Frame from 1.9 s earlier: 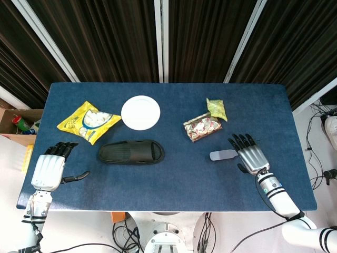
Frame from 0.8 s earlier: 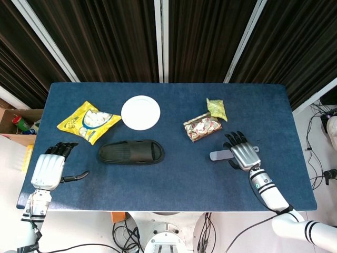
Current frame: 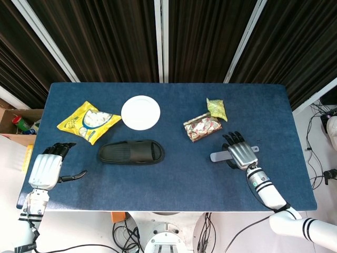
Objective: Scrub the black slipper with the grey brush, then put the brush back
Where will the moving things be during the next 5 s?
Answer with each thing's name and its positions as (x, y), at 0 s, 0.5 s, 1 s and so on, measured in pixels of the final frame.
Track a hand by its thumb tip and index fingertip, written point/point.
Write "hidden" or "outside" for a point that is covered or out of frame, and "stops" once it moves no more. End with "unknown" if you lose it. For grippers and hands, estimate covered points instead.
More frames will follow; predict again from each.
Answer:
grey brush: (234, 154) (234, 154) (233, 153) (232, 152) (233, 149) (230, 146) (213, 139) (195, 137) (183, 140) (175, 144) (169, 146)
black slipper: (131, 152) (131, 152) (131, 152) (131, 152) (131, 152) (131, 152) (131, 152) (134, 153) (138, 155) stops
left robot hand: (87, 171)/(76, 144) (87, 171)/(76, 144) (88, 171)/(77, 144) (88, 171)/(78, 144) (89, 171)/(79, 145) (97, 171)/(89, 144) (116, 175)/(112, 149) (132, 180)/(129, 154) (138, 183)/(136, 157) stops
right robot hand: (227, 160)/(223, 147) (226, 159)/(223, 147) (225, 158)/(222, 146) (224, 157)/(222, 146) (224, 155)/(222, 144) (221, 152)/(219, 140) (205, 147)/(202, 134) (189, 145)/(184, 132) (177, 147)/(172, 134) (168, 152)/(163, 139) (162, 154)/(157, 141)

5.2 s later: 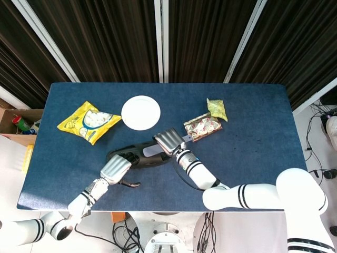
grey brush: (167, 145) (168, 136) (163, 144) (163, 144) (166, 135) (168, 137) (164, 145) (163, 139) (163, 140) (166, 146) (161, 140)
right robot hand: (161, 154)/(155, 141) (161, 144)/(155, 131) (158, 153)/(150, 140) (158, 153)/(150, 140) (161, 144)/(153, 130) (162, 145)/(155, 131) (160, 153)/(152, 140) (158, 148)/(150, 134) (159, 149)/(151, 134) (162, 155)/(153, 140) (157, 149)/(148, 135)

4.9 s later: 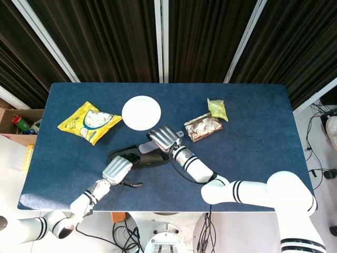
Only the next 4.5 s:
grey brush: (161, 142) (161, 132) (207, 137) (231, 160) (227, 159) (226, 160) (225, 161) stops
left robot hand: (143, 184)/(138, 158) (142, 184)/(138, 158) (140, 184)/(137, 159) (132, 173)/(128, 150) (112, 165)/(110, 142) (110, 165)/(107, 142) (111, 165)/(109, 143) (111, 165)/(108, 142) (105, 164)/(101, 141) (97, 163)/(91, 140)
right robot hand: (157, 151)/(148, 137) (157, 141)/(148, 126) (201, 146)/(196, 132) (224, 168)/(219, 153) (220, 166)/(213, 152) (219, 167)/(212, 152) (218, 168)/(211, 153) (218, 169)/(208, 151) (232, 170)/(223, 144) (251, 170)/(251, 138)

